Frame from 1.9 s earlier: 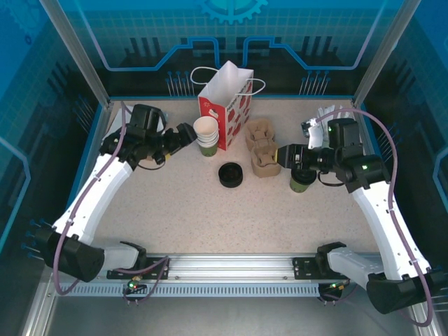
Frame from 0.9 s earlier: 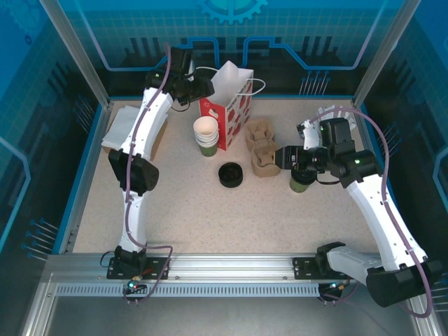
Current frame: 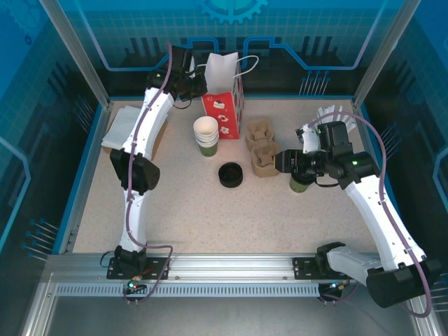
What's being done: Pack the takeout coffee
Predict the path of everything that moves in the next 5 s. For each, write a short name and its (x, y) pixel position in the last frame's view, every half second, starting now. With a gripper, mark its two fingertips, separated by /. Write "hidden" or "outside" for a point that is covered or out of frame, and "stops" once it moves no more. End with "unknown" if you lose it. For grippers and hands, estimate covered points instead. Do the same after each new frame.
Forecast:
red and white paper bag: (223, 97) (216, 82) (197, 55) (162, 115) (169, 168) (183, 177) (189, 176) stops
brown pulp cup carrier: (263, 147) (263, 147) (263, 147) (263, 147) (263, 147) (263, 147) (264, 146) (265, 142) (269, 121) (272, 91) (264, 99)
robot's left gripper: (202, 90)/(203, 90) (197, 73)/(197, 73) (161, 66)/(161, 66) (118, 137)/(118, 137) (145, 179)/(145, 179) (157, 180)/(157, 180) (161, 183)/(166, 178) (149, 174)/(163, 163) (164, 146)/(175, 139) (221, 119)/(230, 114) (240, 115)/(249, 111)
robot's right gripper: (276, 161)/(292, 162) (280, 162)/(297, 162) (280, 163)/(296, 163) (277, 157)/(293, 158) (275, 154)/(288, 154) (274, 154)/(283, 155) (275, 154)/(279, 155) (276, 151)/(278, 151) (281, 133)/(282, 133) (286, 114)/(286, 114) (278, 120)/(278, 120)

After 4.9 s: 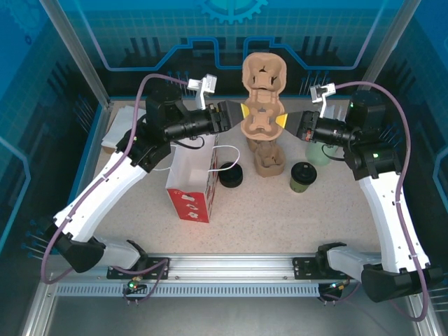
red and white paper bag: (192, 176) (192, 176) (192, 176) (192, 176) (192, 176) (192, 176) (192, 176) (192, 176) (192, 176) (200, 175) (207, 176)
brown pulp cup carrier: (264, 97) (264, 107) (263, 116) (264, 123) (264, 124) (263, 125) (260, 127) (241, 132) (211, 139) (199, 152) (198, 150)
stack of black lids: (230, 175) (230, 175) (230, 175) (230, 175) (230, 175) (230, 175) (230, 175) (230, 175) (230, 175) (232, 175) (239, 176)
robot's left gripper: (239, 115)/(248, 111) (245, 115)/(247, 114) (245, 128)/(245, 128) (246, 140)/(246, 140) (247, 141)/(247, 141) (245, 141)/(246, 141) (207, 132)/(221, 135) (157, 150)/(174, 145) (167, 163)/(177, 160) (182, 165)/(182, 165) (187, 167)/(188, 167)
robot's right gripper: (278, 120)/(278, 120) (276, 121)/(277, 121) (286, 132)/(302, 127) (275, 147)/(292, 115) (261, 139)/(270, 114) (262, 134)/(266, 124) (262, 135)/(265, 126) (241, 137)/(244, 129) (215, 144)/(217, 137) (203, 156)/(204, 152) (200, 161)/(201, 159)

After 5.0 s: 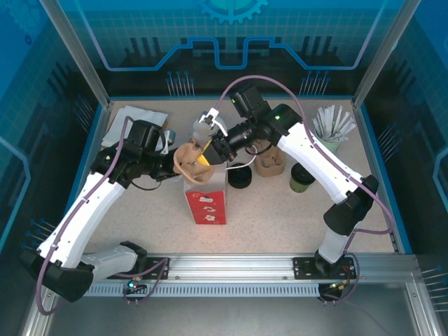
red and white paper bag: (207, 176) (210, 176) (212, 175) (214, 174) (215, 175) (215, 176) (218, 174) (220, 174) (218, 175) (216, 176) (213, 178)
brown pulp cup carrier: (198, 150) (204, 154) (211, 157) (216, 160) (216, 160) (217, 157) (218, 159) (217, 162) (218, 167) (218, 170) (216, 171)
robot's right gripper: (200, 161)/(201, 159) (212, 159)/(213, 156) (221, 161)/(223, 157) (223, 164)/(225, 160) (223, 163)/(225, 160) (224, 160)/(226, 157) (225, 161)/(228, 157) (224, 165)/(226, 161) (224, 170)/(225, 165) (223, 175)/(224, 170) (221, 179)/(222, 173)

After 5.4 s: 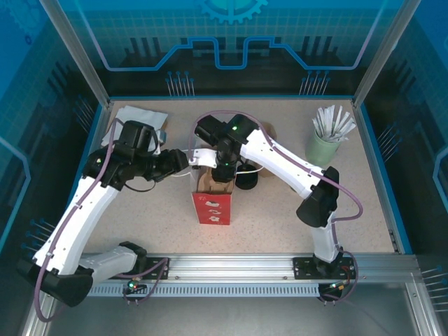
brown pulp cup carrier: (216, 171) (214, 172) (214, 172) (214, 176) (214, 178) (214, 181) (214, 184) (214, 186) (214, 190) stops
robot's left gripper: (175, 170)/(187, 164) (157, 174)/(172, 163) (166, 174)/(174, 167) (168, 166)/(168, 166) (167, 164)/(167, 164) (166, 165)/(166, 165) (163, 166)/(163, 166) (162, 166)/(162, 166) (158, 169)/(158, 169) stops
robot's right gripper: (221, 179)/(221, 173) (219, 183)/(220, 177) (220, 183)/(220, 178) (221, 186)/(222, 181) (222, 188)/(223, 183) (223, 190)/(224, 184) (225, 192)/(225, 186) (223, 191)/(224, 185) (224, 193)/(224, 187) (222, 195)/(223, 182) (211, 182)/(213, 164)

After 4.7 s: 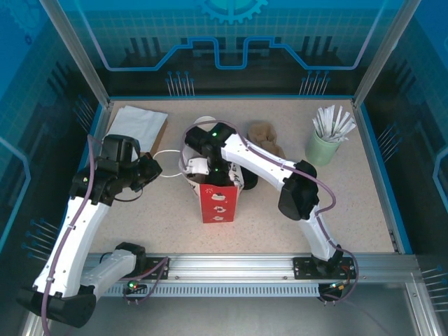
red and white paper bag: (213, 177) (208, 178) (204, 178) (204, 178) (204, 178) (204, 178) (204, 178) (205, 178) (206, 176) (211, 188) (218, 181)
brown pulp cup carrier: (213, 190) (211, 190) (209, 190) (209, 190) (209, 190) (209, 190) (209, 190) (207, 188) (204, 185) (214, 198) (218, 190)
robot's left gripper: (159, 169)/(159, 169) (158, 173)/(160, 172) (147, 159)/(163, 148) (144, 153)/(163, 142) (153, 148)/(171, 139) (160, 144)/(179, 139) (175, 139)/(196, 138) (184, 140)/(193, 139) (183, 143)/(183, 143) (180, 162)/(181, 162) (169, 161)/(187, 154)
robot's right gripper: (217, 190)/(218, 175) (207, 176)/(210, 155) (225, 139)/(239, 121) (249, 145)/(272, 132) (253, 149)/(275, 140) (252, 151)/(275, 143) (241, 164)/(260, 163) (235, 158)/(241, 159) (240, 150)/(241, 150) (238, 139)/(240, 139) (234, 136)/(241, 135)

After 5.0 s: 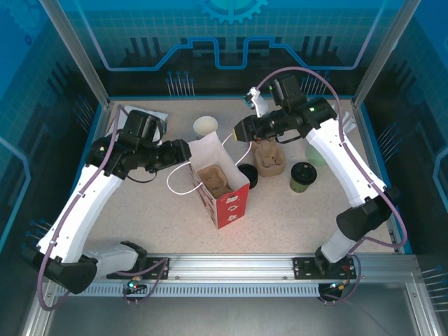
red and white paper bag: (218, 181) (212, 179) (206, 177) (202, 178) (200, 180) (204, 181) (209, 185) (212, 188) stops
brown pulp cup carrier: (218, 190) (214, 188) (209, 185) (206, 185) (202, 185) (205, 188) (210, 194) stops
robot's left gripper: (169, 161)/(187, 154) (178, 145)/(198, 147) (186, 142)/(187, 142) (184, 142)/(184, 142) (178, 142)/(179, 142) (183, 148)/(184, 148) (185, 158)/(186, 158) (184, 156)/(185, 156) (178, 156)/(191, 154) (171, 157)/(193, 152) (169, 157)/(192, 153)
robot's right gripper: (234, 136)/(241, 135) (250, 135)/(267, 130) (277, 149)/(300, 145) (296, 169)/(324, 169) (296, 172)/(323, 171) (295, 173)/(321, 172) (293, 175)/(319, 174) (290, 174)/(316, 174) stops

